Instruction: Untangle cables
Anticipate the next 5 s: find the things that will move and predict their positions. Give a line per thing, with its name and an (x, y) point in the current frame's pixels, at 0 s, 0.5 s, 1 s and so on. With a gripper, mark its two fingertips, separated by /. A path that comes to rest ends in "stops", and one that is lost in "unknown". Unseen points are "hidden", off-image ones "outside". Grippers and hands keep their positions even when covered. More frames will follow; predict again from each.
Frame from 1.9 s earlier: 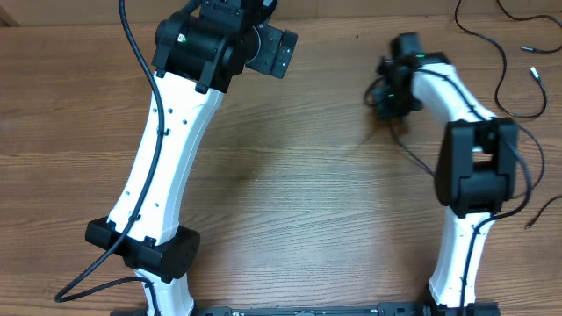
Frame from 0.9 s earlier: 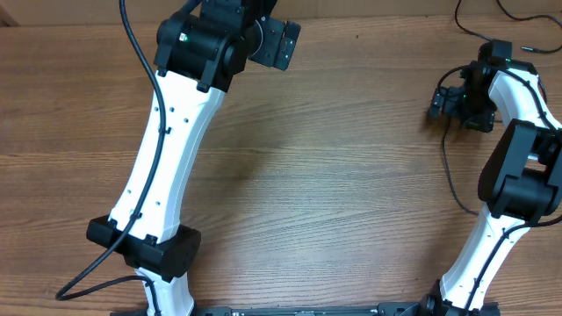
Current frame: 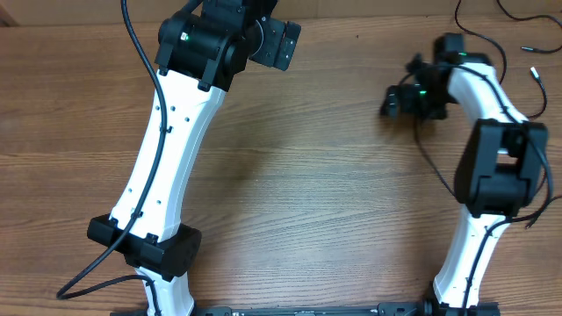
robot's left gripper: (234, 21)/(286, 39) (234, 21)/(286, 39) (235, 20)/(286, 38) (234, 25)/(284, 44) (236, 23)/(298, 59) (258, 144)/(321, 188) (210, 143)/(290, 168) (171, 55)/(261, 75) outside/(248, 18) outside/(221, 12) outside
robot's right gripper: (379, 113)/(413, 115) (360, 116)/(395, 113) (371, 100)/(409, 101) (416, 63)/(471, 60) (465, 151)/(536, 150) (438, 160)/(497, 160) (419, 157)/(473, 152) (408, 150)/(459, 146) (405, 148)/(455, 144) (394, 141)/(440, 139) (391, 139)/(436, 136)

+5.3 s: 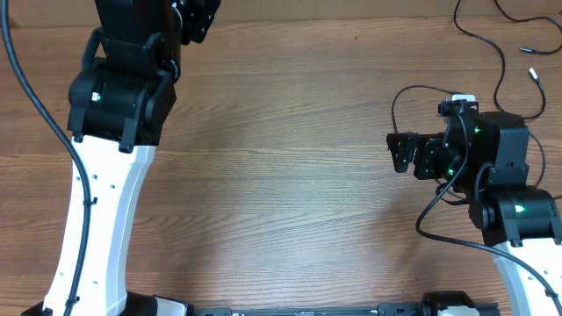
robot's left gripper: outside outside/(102, 16) outside/(49, 134) (35, 190)/(116, 174) (68, 201)/(140, 190) (92, 205)/(156, 197) (117, 226)/(173, 221) (126, 242)/(180, 237) stops
robot's right gripper: (391, 138)/(436, 136) (391, 132)/(437, 129) (386, 134)/(429, 130) (385, 132)/(428, 126) (387, 118)/(431, 111) (387, 117)/(431, 110) (386, 119)/(430, 112) (386, 119)/(430, 112) (391, 117)/(437, 112) (405, 106)/(455, 101) (403, 158)/(452, 150)

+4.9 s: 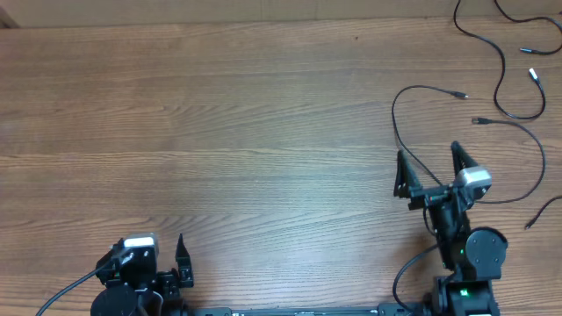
robot's left gripper: (127, 242)/(180, 237) (127, 242)/(180, 237) (127, 242)/(180, 237) (127, 242)/(180, 237) (127, 242)/(180, 237) (125, 239)/(179, 234) (120, 172)/(180, 174) (144, 172)/(197, 177) (164, 181)/(211, 190) stops
robot's right gripper: (403, 152)/(452, 144) (412, 167)/(462, 161) (404, 177)/(451, 173) stops

